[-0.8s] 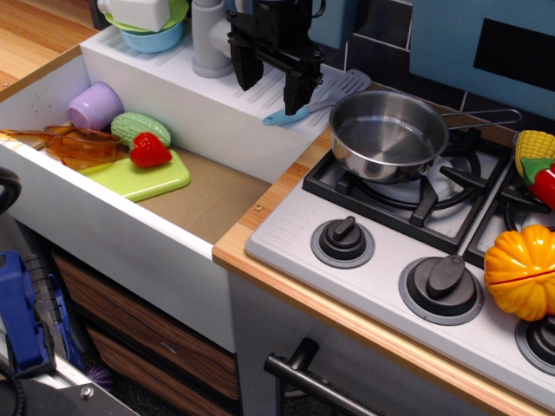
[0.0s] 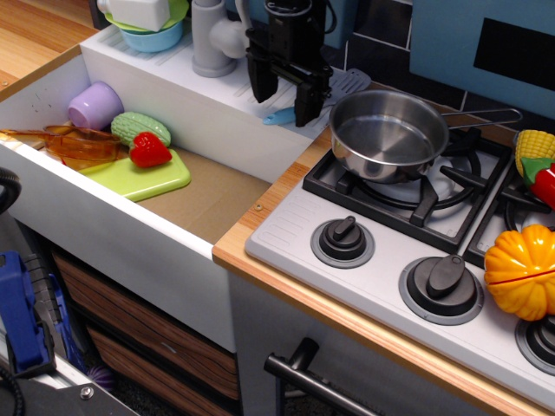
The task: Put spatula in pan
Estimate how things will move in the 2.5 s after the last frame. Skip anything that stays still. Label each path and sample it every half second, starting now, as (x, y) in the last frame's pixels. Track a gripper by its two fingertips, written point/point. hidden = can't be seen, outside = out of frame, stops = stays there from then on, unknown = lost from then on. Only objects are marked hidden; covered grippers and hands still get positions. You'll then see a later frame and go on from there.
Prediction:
blue-handled gray spatula: (323, 100) (323, 98) (302, 88) (279, 70) (333, 64) (391, 62)
black gripper: (263, 101)/(303, 126) (284, 114)/(306, 127) (269, 107)/(288, 119) (242, 86)/(266, 100) (294, 81)/(321, 97) (351, 82)/(381, 100)

